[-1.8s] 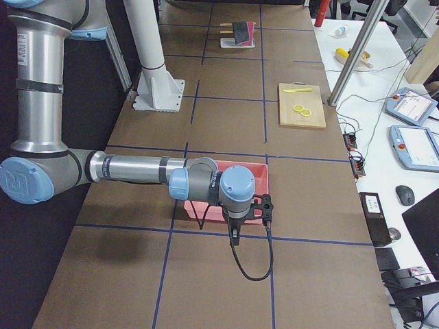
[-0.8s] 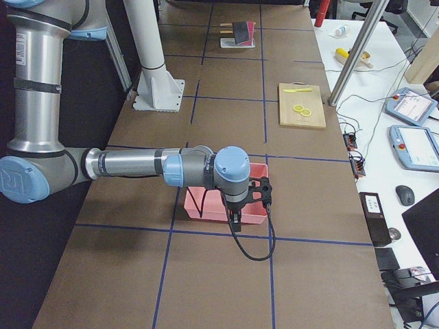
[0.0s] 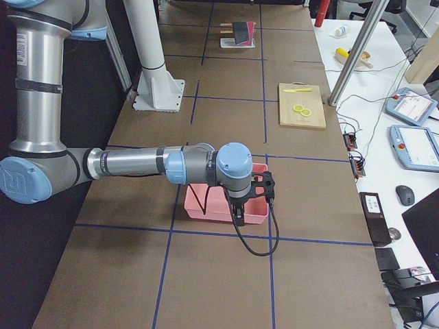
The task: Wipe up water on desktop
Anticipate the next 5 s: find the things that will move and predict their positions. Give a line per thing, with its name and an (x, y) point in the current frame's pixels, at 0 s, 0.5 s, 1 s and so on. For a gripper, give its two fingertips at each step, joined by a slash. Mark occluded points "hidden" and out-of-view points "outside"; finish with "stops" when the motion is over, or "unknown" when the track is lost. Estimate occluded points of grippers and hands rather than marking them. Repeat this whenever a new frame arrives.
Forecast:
robot's left gripper: (252, 2)/(253, 6) (251, 8)/(252, 12) (247, 13)/(247, 17) (244, 16)/(244, 19) (244, 19)/(243, 22) (244, 20)/(244, 23) stops

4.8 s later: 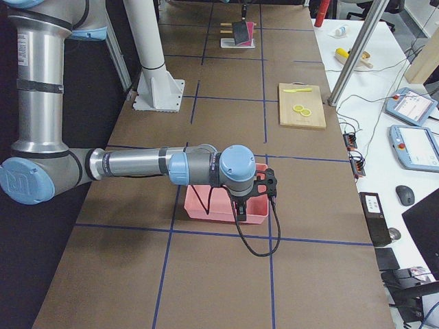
gray and pink cloth: (243, 33) (244, 32) (244, 29) (245, 23) (247, 20) (250, 23) (254, 26) (257, 31) (259, 40) (259, 50) (255, 59)
robot's left gripper: (243, 23)/(243, 23) (244, 22)/(244, 22) (245, 18)/(246, 18) (246, 12)/(246, 12) (248, 3)/(248, 3) (254, 3)/(255, 3) (258, 10)/(258, 10) (259, 20)/(259, 20) (261, 29)/(262, 30) (262, 39)/(262, 39) (257, 48)/(257, 48)
robot's right gripper: (239, 189)/(241, 214) (239, 190)/(241, 215) (239, 191)/(241, 216) (241, 189)/(243, 214) (243, 187)/(247, 212) (264, 158)/(270, 182) (268, 109)/(276, 127) (264, 78)/(271, 94) (248, 64)/(257, 78) (233, 61)/(242, 72) (231, 63)/(241, 72)

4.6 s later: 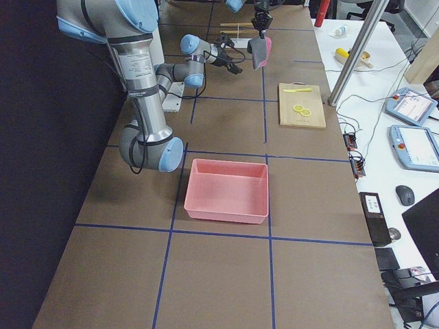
gray and pink cloth: (259, 52) (254, 61) (248, 69) (243, 72) (243, 73) (243, 73) (243, 72) (243, 72) (243, 72) (244, 76) (245, 80)
robot's left gripper: (262, 41)/(262, 41) (256, 49)/(256, 49) (249, 56)/(250, 56) (244, 59)/(245, 60) (244, 60)/(245, 60) (245, 60)/(245, 60) (245, 60)/(245, 60) (245, 60)/(245, 60) (242, 59)/(248, 59) (239, 56)/(252, 57) (242, 52)/(255, 52)

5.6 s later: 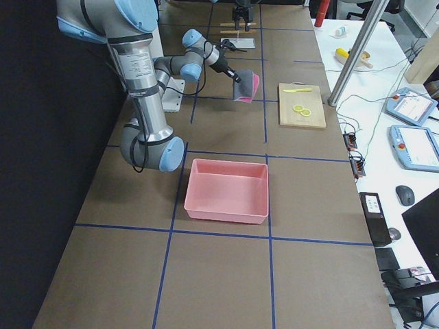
gray and pink cloth: (246, 86) (246, 105) (244, 122) (239, 132) (235, 140) (226, 134) (216, 128) (218, 127) (229, 130) (241, 138) (240, 139)
robot's left gripper: (239, 31)/(248, 33) (235, 15)/(242, 17) (232, 3)/(237, 7) outside/(235, 3) stops
robot's right gripper: (239, 80)/(240, 81) (243, 100)/(243, 100) (242, 120)/(243, 120) (239, 135)/(240, 136) (229, 132)/(229, 132) (218, 124)/(218, 124) (211, 116)/(212, 116) (212, 113)/(212, 113) (230, 121)/(230, 122) (244, 132)/(245, 133) (238, 134)/(239, 134)

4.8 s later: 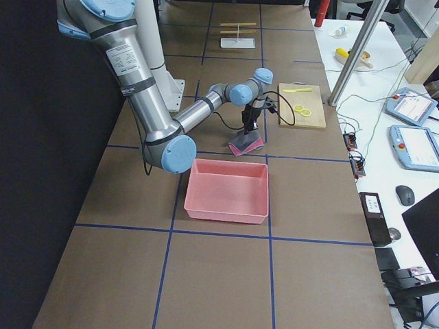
gray and pink cloth: (246, 143) (233, 136) (220, 129) (222, 130) (228, 133) (236, 137) (247, 142) (244, 152) (240, 162) (237, 172) (232, 180)
robot's left gripper: outside/(235, 4) outside/(235, 4) outside/(236, 3) outside/(236, 3) outside/(236, 3) outside/(236, 3) outside/(236, 3) outside outside outside outside/(253, 1)
robot's right gripper: (244, 134)/(244, 135) (232, 131)/(233, 132) (216, 119)/(217, 120) (208, 114)/(208, 115) (221, 119)/(221, 120) (238, 129)/(238, 130) (251, 129)/(252, 130) (258, 131)/(259, 131) (253, 143)/(253, 144) (237, 163)/(238, 164) (231, 173)/(232, 174)

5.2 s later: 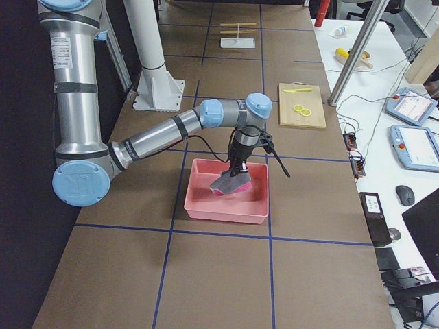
gray and pink cloth: (230, 183) (228, 187) (225, 191) hidden hidden hidden hidden hidden hidden hidden hidden
robot's right gripper: (230, 171)/(233, 177) (236, 157)/(244, 175) (238, 177)/(243, 199) (238, 201)/(241, 225) (237, 215)/(238, 240) (245, 209)/(244, 234) stops

